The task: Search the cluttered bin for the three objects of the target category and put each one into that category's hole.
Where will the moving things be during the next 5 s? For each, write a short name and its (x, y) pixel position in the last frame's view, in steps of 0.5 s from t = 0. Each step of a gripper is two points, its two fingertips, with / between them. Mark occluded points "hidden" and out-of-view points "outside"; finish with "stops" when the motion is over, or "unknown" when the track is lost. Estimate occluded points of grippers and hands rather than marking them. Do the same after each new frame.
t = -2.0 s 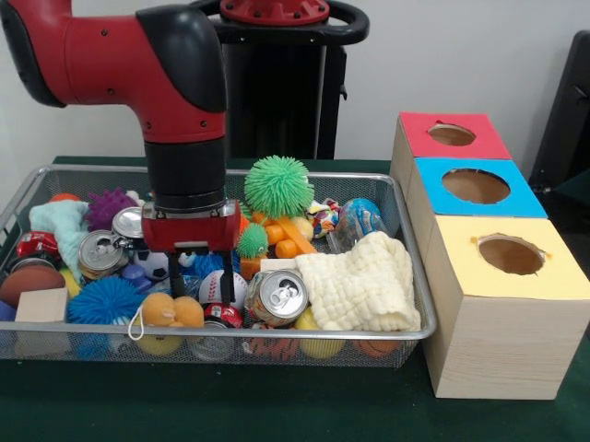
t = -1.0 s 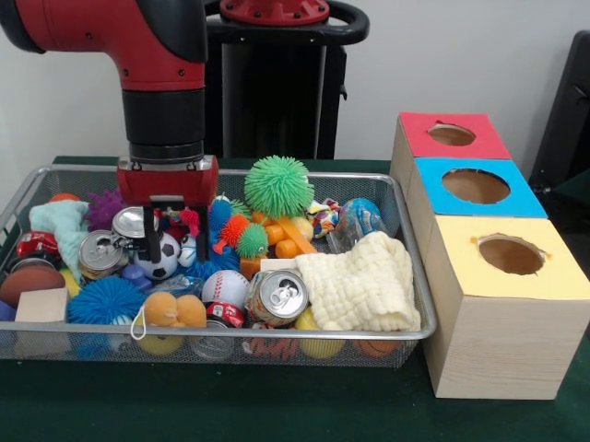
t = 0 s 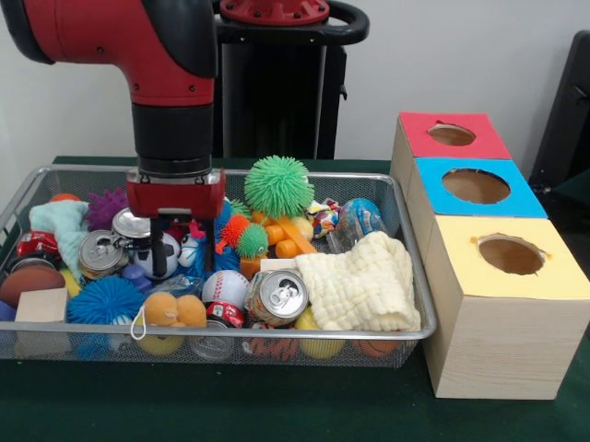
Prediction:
crushed clear plastic bottle: (180, 287) (180, 288) (173, 287) hidden (193, 271) (191, 268) (184, 263) (181, 256) (186, 248) (191, 251) (191, 251)
plush monkey: (174, 311) (169, 311) (165, 300) (180, 285) (182, 286) (179, 289) (179, 287) (183, 287) (186, 288) stops
crushed black soda can: (135, 229) (135, 229) (133, 228) (133, 222) (136, 216) (139, 214) (143, 212) (149, 209) (155, 208) (159, 213) (166, 219)
gripper: (200, 273)/(164, 273) (201, 306)/(166, 306) (184, 314)/(150, 313) (183, 320)/(150, 319) (195, 305)/(170, 304) (176, 296)/(176, 296) (159, 291)/(159, 291) (150, 270)/(150, 270) (170, 226)/(170, 226) (194, 199)/(194, 199) (203, 205)/(203, 205)

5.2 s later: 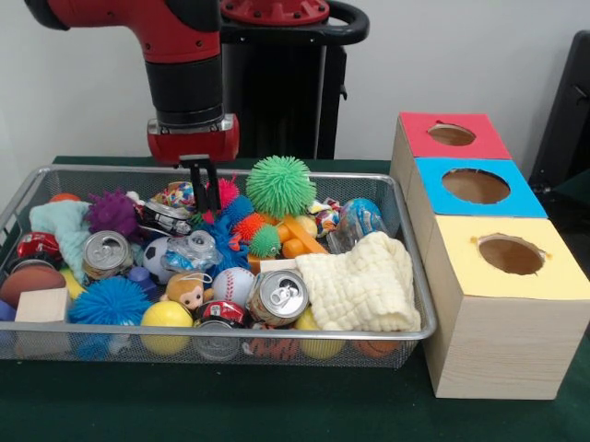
crushed clear plastic bottle: (191, 251) (191, 251) (191, 251) (191, 251) (191, 252) (191, 252) (191, 251) (192, 251) (193, 250) (189, 246) (180, 234)
plush monkey: (187, 292) (187, 292) (187, 292) (187, 292) (187, 292) (187, 292) (187, 292) (187, 292) (186, 292) (178, 289) (169, 283)
gripper: (207, 210)/(207, 210) (224, 215)/(190, 218) (228, 215)/(194, 218) (245, 216)/(212, 220) (255, 219)/(221, 224) (236, 239)/(201, 243) (214, 243)/(178, 246) (219, 244)/(183, 246) (250, 253)/(214, 257) (259, 274)/(225, 279) (234, 261)/(201, 265)

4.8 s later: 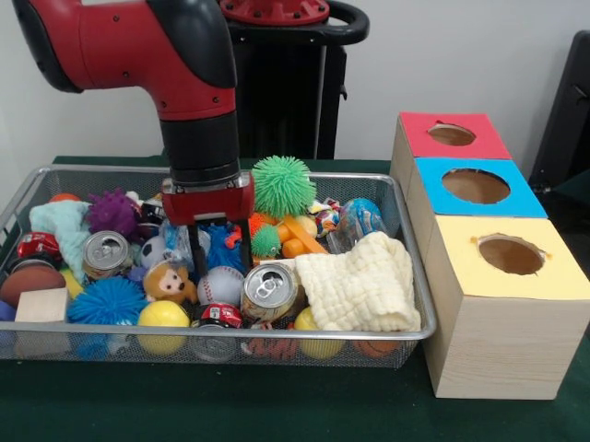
crushed clear plastic bottle: (183, 242) (177, 222) (172, 215) (172, 209) (173, 202) (178, 201) (181, 201) (182, 201) (182, 202) (193, 194) (192, 192)
crushed black soda can: (160, 215) (151, 208) (150, 206) (149, 204) (147, 199) (149, 196) stops
gripper: (243, 272)/(209, 276) (220, 249)/(188, 252) (209, 239)/(176, 242) (191, 236)/(159, 239) (167, 232)/(167, 232) (164, 228)/(164, 228) (172, 225)/(141, 227) (172, 225)/(141, 226) (195, 218)/(164, 220) (194, 213)/(190, 213) (178, 210)/(178, 210)

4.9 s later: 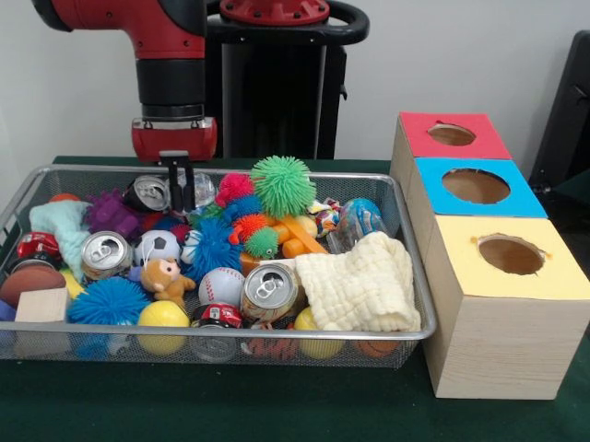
crushed clear plastic bottle: (193, 192) (190, 193) (179, 208) (179, 208) (179, 208) (179, 208) (178, 208) (180, 208) (177, 210) (175, 212) (160, 209)
gripper: (183, 210)/(183, 210) (157, 203)/(157, 203) (148, 173)/(148, 173) (155, 179)/(155, 179) (171, 196)/(137, 195) (173, 207)/(139, 207) (189, 217)/(155, 217) (209, 213)/(176, 213) (221, 200)/(191, 201) (206, 199)/(175, 200) (183, 196)/(153, 196)

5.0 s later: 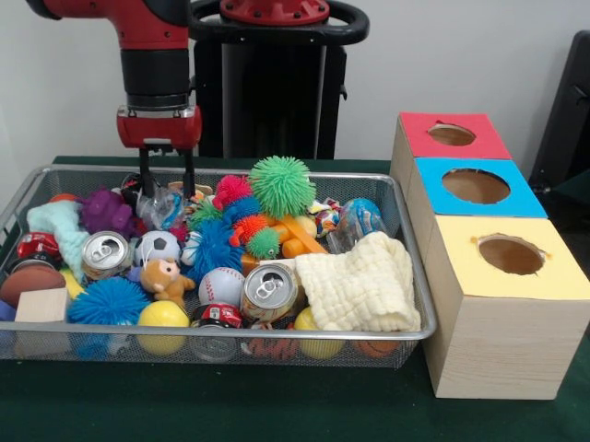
crushed clear plastic bottle: (160, 209) (153, 211) (159, 212) (156, 209) (161, 207) (175, 211) stops
gripper: (182, 196)/(152, 196) (169, 194)/(159, 194) (169, 194)/(165, 194) (161, 193)/(157, 193) (131, 164)/(131, 164) (128, 123)/(128, 123) (199, 133)/(198, 133) (255, 149)/(223, 152) (252, 154)/(222, 158) (239, 159)/(209, 162) (216, 170)/(186, 173)

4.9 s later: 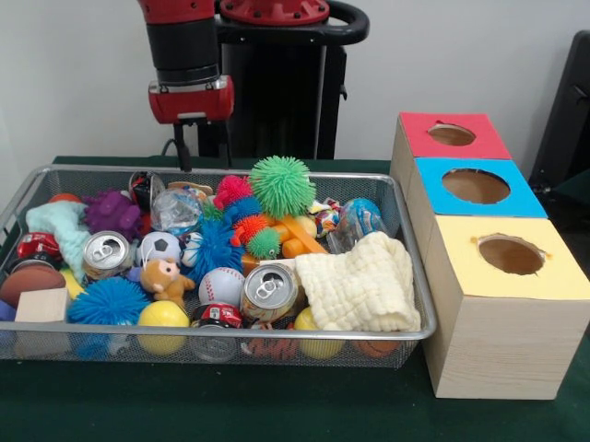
crushed clear plastic bottle: (175, 211) (175, 211) (175, 211) (180, 215) (184, 216) (185, 215) (183, 214) (183, 210) (177, 202) (182, 186) (171, 211)
gripper: (220, 168)/(190, 170) (199, 181)/(168, 183) (194, 197)/(162, 199) (207, 207)/(176, 208) (204, 224)/(173, 225) (192, 226)/(168, 226) (171, 218)/(171, 218) (170, 209)/(170, 209) (162, 186)/(162, 186) (174, 162)/(174, 162) (190, 145)/(190, 145)

